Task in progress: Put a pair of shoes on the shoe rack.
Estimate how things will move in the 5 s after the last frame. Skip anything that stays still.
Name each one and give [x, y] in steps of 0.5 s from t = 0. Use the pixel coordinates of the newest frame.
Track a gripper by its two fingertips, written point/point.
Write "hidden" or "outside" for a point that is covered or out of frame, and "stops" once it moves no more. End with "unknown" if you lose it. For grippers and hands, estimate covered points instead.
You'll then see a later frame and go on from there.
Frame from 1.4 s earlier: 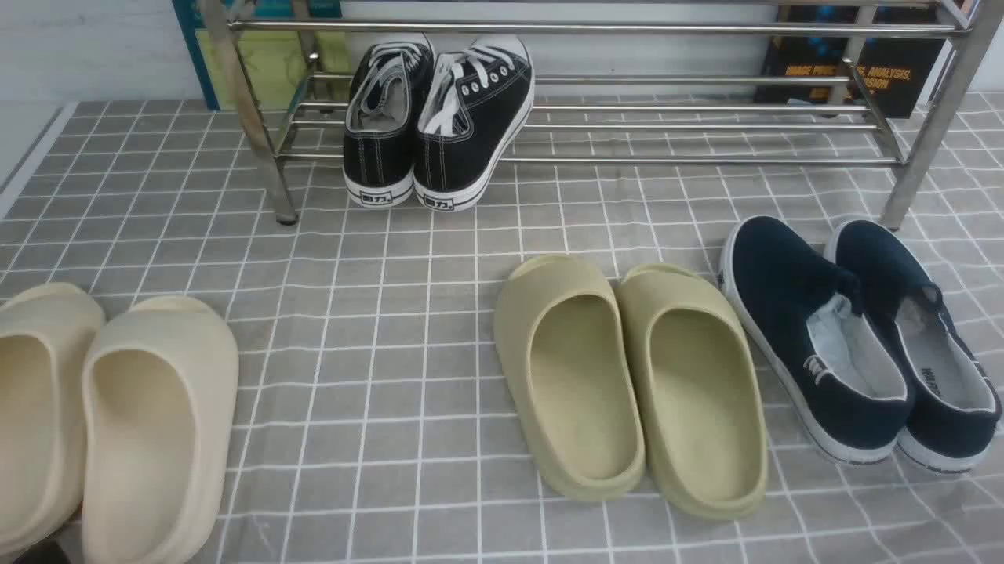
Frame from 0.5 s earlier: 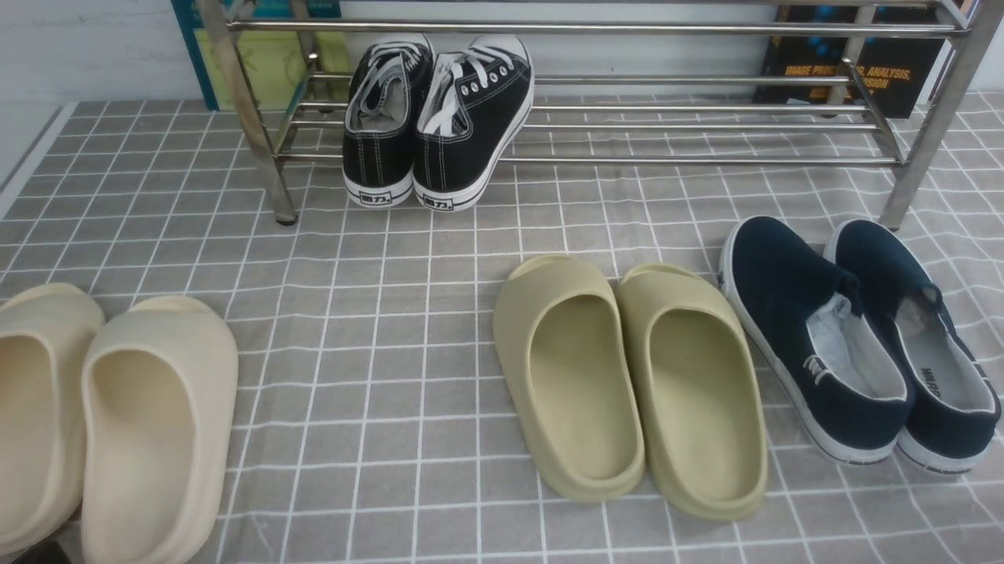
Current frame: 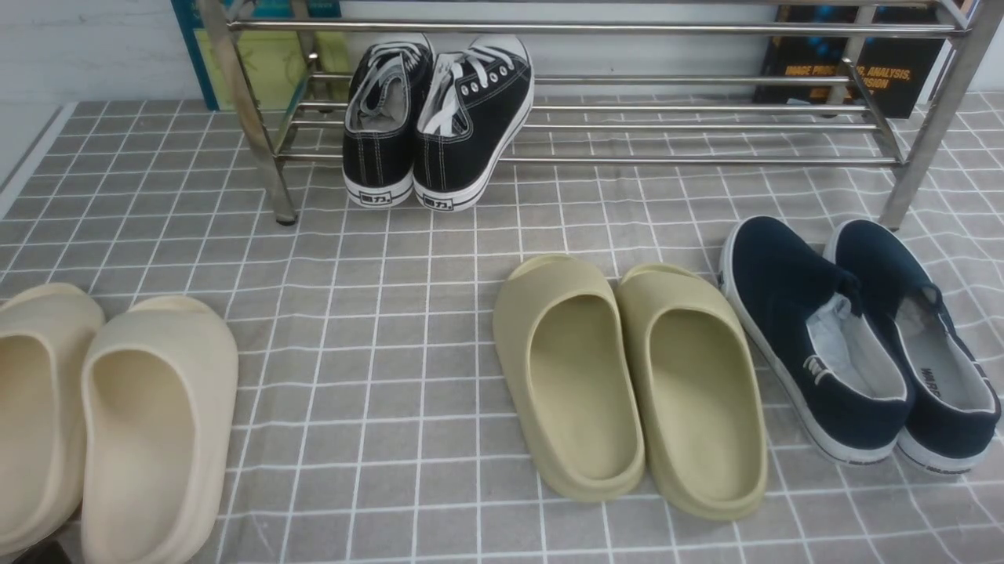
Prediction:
navy slip-on shoe: [816, 338] [816, 338] [816, 338] [816, 338] [817, 338] [861, 242] [793, 215] [722, 168] [706, 145] [706, 132] [706, 132]
robot's right gripper: outside outside outside outside [810, 409]/[866, 386] [858, 357]/[863, 355] [788, 285]/[793, 282] [717, 216]/[721, 214] [698, 202]/[704, 199] [694, 133]/[737, 114] [792, 191]/[793, 191]

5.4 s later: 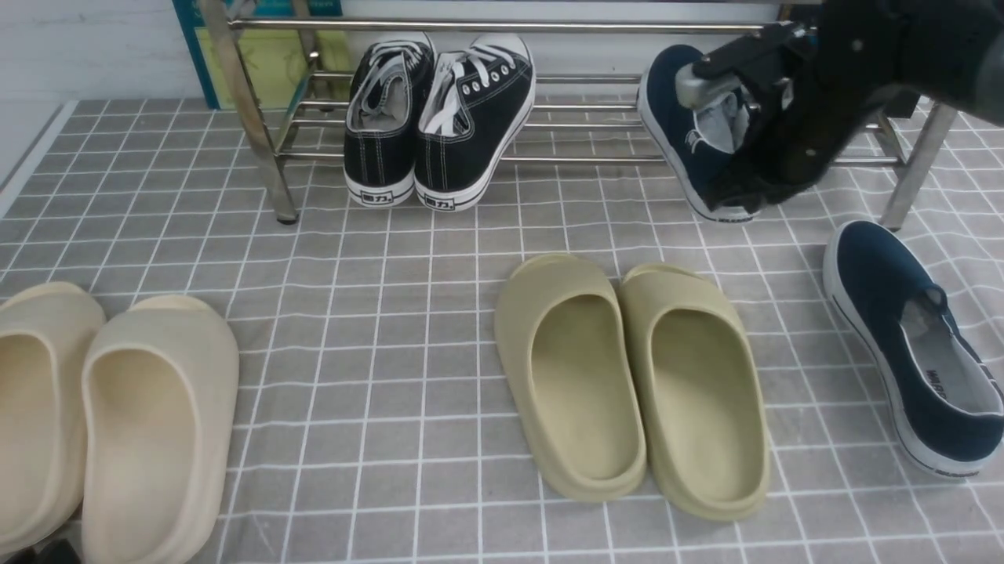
navy slip-on shoe: [706, 132] [697, 122] [690, 114] stops
navy slip-on shoe: [915, 343] [915, 343] [915, 343] [915, 343] [917, 338] [904, 239] [868, 196] [825, 175] [793, 130] [789, 124] [788, 121]
robot's right gripper: [746, 203]/[746, 203] [723, 178]/[726, 177] [792, 171]/[847, 150] [900, 387]/[963, 370] [905, 424]/[944, 411] [941, 306]/[946, 305] [869, 283]/[874, 282] [816, 230]/[820, 229] [769, 176]/[773, 174] [767, 164]/[790, 154] [811, 155]/[838, 145]

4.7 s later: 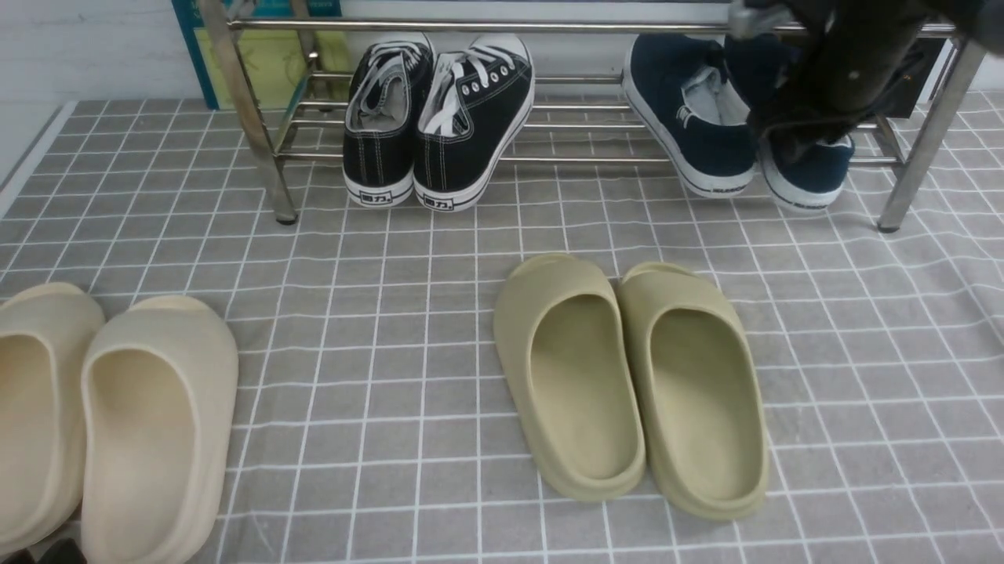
robot's right gripper: [786, 155]/[824, 139] [812, 216]/[813, 216] [796, 158]/[796, 158] [809, 124]/[809, 124] [999, 181]/[1000, 180] outside outside outside outside outside outside

